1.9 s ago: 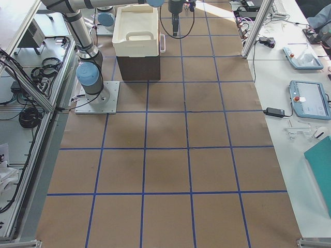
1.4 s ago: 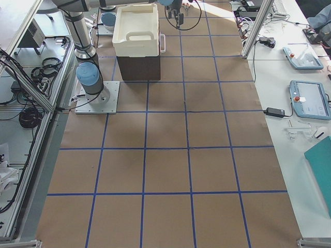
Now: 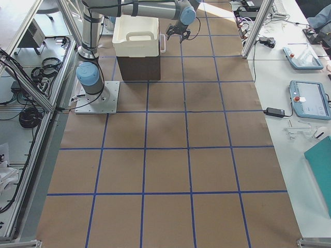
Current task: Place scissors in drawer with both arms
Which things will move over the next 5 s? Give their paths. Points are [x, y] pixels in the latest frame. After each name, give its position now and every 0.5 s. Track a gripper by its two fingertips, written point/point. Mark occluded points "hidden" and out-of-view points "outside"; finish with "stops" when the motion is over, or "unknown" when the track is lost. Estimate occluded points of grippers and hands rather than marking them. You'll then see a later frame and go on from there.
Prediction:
wooden drawer with white handle: [149, 46] [149, 46] [149, 46] [149, 46] [149, 46] [151, 46] [154, 46] [158, 46] [163, 46] [168, 46] [170, 46]
robot's left gripper: outside [192, 2]/[182, 3] [191, 8]/[182, 8] [191, 10]/[181, 10] [189, 11]/[182, 10] [187, 10]/[186, 10] [189, 7]/[188, 7] stops
robot's right gripper: [168, 40]/[180, 43] [171, 40]/[182, 44] [166, 41]/[176, 46] [164, 42]/[174, 47] [162, 43]/[172, 49] [163, 45]/[171, 49] [166, 47]/[170, 49] [171, 46]/[175, 48] [176, 46]/[180, 48] [181, 47]/[184, 47] [183, 47]/[187, 47]

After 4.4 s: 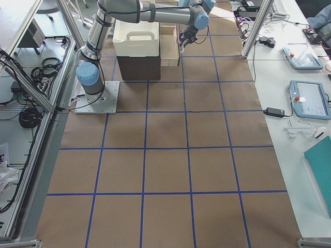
orange-handled scissors: hidden hidden hidden hidden hidden hidden hidden [176, 26] [173, 30] [170, 33] [171, 36]
robot's left gripper: [191, 3]/[191, 3] [191, 4]/[190, 4] [190, 6]/[189, 6] [190, 7]/[189, 7] [190, 7]/[189, 7] [189, 7]/[188, 7] [186, 15]/[185, 15] [178, 26]/[177, 26] [173, 32]/[172, 32] [171, 36]/[170, 35] [172, 37]/[170, 37]
robot's right gripper: [180, 47]/[183, 48] [183, 47]/[186, 47] [184, 47]/[188, 47] [185, 46]/[189, 47] [186, 45]/[192, 46] [187, 37]/[200, 39] [187, 32]/[201, 37] [181, 30]/[191, 38] [176, 24]/[181, 34] [175, 23]/[176, 33] [174, 22]/[175, 32]

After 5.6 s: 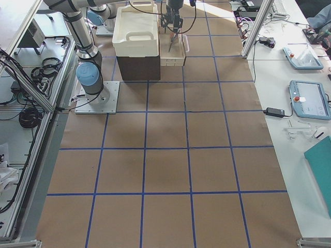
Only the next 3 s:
robot's left gripper: [176, 34]/[166, 34] [177, 26]/[166, 28] [178, 14]/[170, 19] outside/[179, 6] outside outside outside

